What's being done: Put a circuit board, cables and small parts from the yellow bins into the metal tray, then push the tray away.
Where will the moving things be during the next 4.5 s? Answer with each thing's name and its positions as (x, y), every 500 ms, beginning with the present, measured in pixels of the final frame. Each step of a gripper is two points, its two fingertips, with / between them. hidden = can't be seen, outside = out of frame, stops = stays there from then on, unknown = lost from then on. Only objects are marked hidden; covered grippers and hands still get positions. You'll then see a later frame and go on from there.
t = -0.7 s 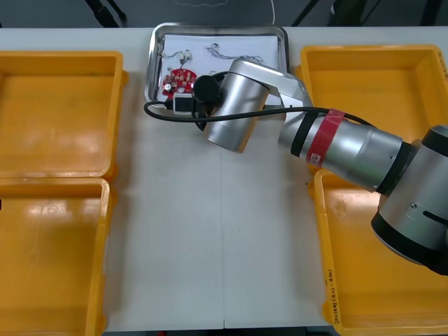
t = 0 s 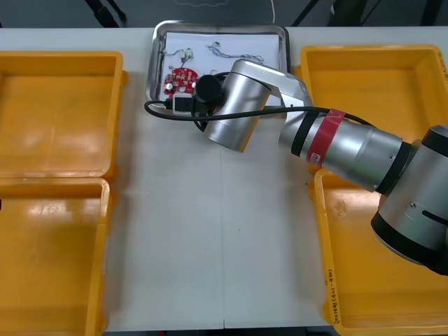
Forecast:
robot gripper: (214, 108)/(214, 113) (207, 112)/(207, 118) (227, 123)/(229, 128) (254, 134)/(257, 140) (280, 146)/(286, 151) (348, 157)/(354, 164) (394, 168)/(400, 178) (417, 183)/(421, 193) (428, 180)/(431, 191) (436, 174)/(439, 185)

